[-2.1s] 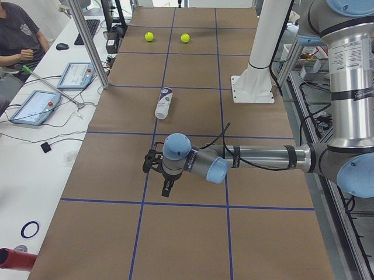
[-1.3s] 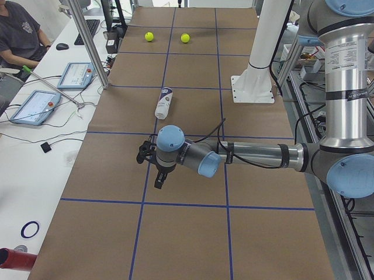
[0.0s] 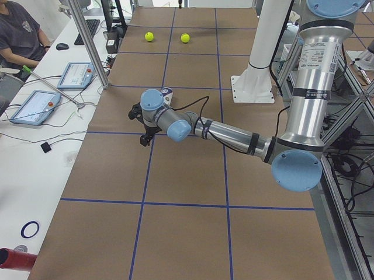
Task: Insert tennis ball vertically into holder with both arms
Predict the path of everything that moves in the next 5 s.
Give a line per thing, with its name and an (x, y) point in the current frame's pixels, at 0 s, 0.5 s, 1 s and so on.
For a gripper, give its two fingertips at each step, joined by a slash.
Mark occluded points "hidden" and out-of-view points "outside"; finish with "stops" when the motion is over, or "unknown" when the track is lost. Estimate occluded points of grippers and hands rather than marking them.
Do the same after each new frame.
robot's left gripper: (148, 144)/(160, 131) (146, 122)/(159, 112) (155, 96)/(169, 90) (156, 87)/(170, 86) (157, 86)/(170, 87) (159, 87)/(172, 88) (160, 88)/(173, 90) (161, 90)/(174, 91) stops

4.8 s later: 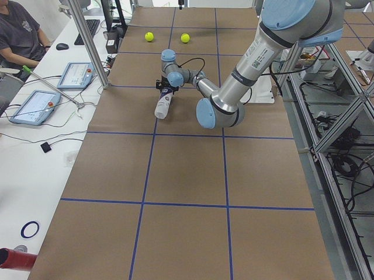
clear tennis ball can: (164, 102) (163, 97) (165, 86) (168, 75) (170, 68) (174, 63) (175, 62) (176, 64) (177, 67) (180, 70) (182, 71)
robot's left gripper: (162, 93)/(173, 94) (162, 87)/(172, 89) (160, 71)/(171, 72) (162, 61)/(172, 60) (164, 57)/(174, 54) (165, 49)/(176, 46) (171, 47)/(182, 43) (169, 51)/(180, 46) (170, 54)/(180, 50) (173, 58)/(183, 54) (175, 61)/(185, 56)

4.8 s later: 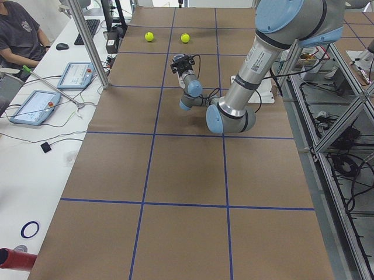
robot's left gripper: (174, 60)/(184, 55) (175, 61)/(185, 56) (175, 61)/(186, 56) (175, 61)/(187, 56) (176, 62)/(188, 56) (176, 63)/(189, 57) (177, 62)/(190, 56) (177, 63)/(190, 58) (178, 64)/(191, 59) (181, 63)/(195, 59) (183, 63)/(196, 59)

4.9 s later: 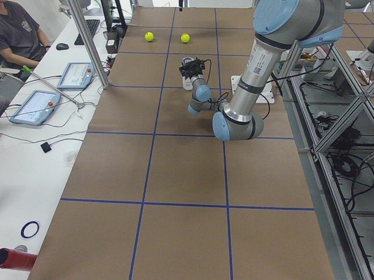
yellow tennis ball: (185, 38) (185, 38) (185, 38) (185, 38) (184, 38) (184, 38) (182, 38) (181, 39) (181, 41) (183, 47) (184, 53)
robot's right gripper: (180, 16)/(181, 12) (182, 24)/(181, 20) (184, 36)/(182, 31) (186, 42)/(184, 37) (187, 44)/(185, 39) (185, 43)/(183, 40) (179, 37)/(178, 34) (178, 38)/(179, 34) (183, 44)/(183, 41) (185, 52)/(187, 49) (186, 56)/(187, 53)

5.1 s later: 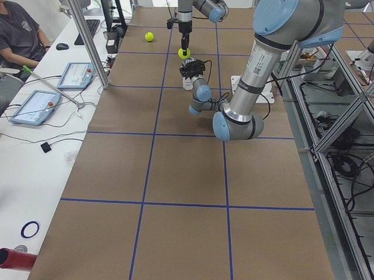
yellow tennis ball: (184, 53) (185, 54) (186, 54) (187, 58) (188, 76) (188, 84) stops
robot's right gripper: (186, 57)/(187, 53) (186, 58)/(187, 54) (188, 58)/(189, 54) (189, 58)/(190, 55) (190, 58)/(191, 53) (180, 47)/(181, 42) (165, 35)/(165, 29) (152, 38)/(153, 31) (150, 40)/(152, 33) (150, 42)/(151, 36) (150, 43)/(151, 38)

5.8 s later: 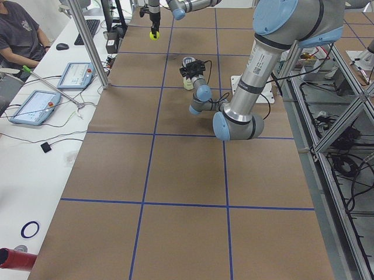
yellow tennis ball: (154, 35) (166, 40) (179, 45) (191, 50) (190, 52) (189, 60) (188, 70) (188, 77) stops
robot's left gripper: (183, 64)/(196, 61) (183, 64)/(196, 60) (183, 64)/(196, 60) (183, 64)/(196, 60) (183, 65)/(196, 61) (183, 65)/(196, 61) (183, 65)/(196, 61) (183, 65)/(196, 61) (182, 65)/(196, 61) (177, 72)/(191, 68) (161, 83)/(174, 76)
robot's right gripper: (156, 41)/(158, 37) (175, 49)/(178, 45) (188, 52)/(191, 49) (193, 53)/(195, 50) (192, 54)/(194, 52) (190, 57)/(192, 54) (189, 58)/(192, 54) (187, 55)/(191, 50) (181, 40)/(184, 36) (175, 32)/(177, 27) (168, 26)/(168, 21)

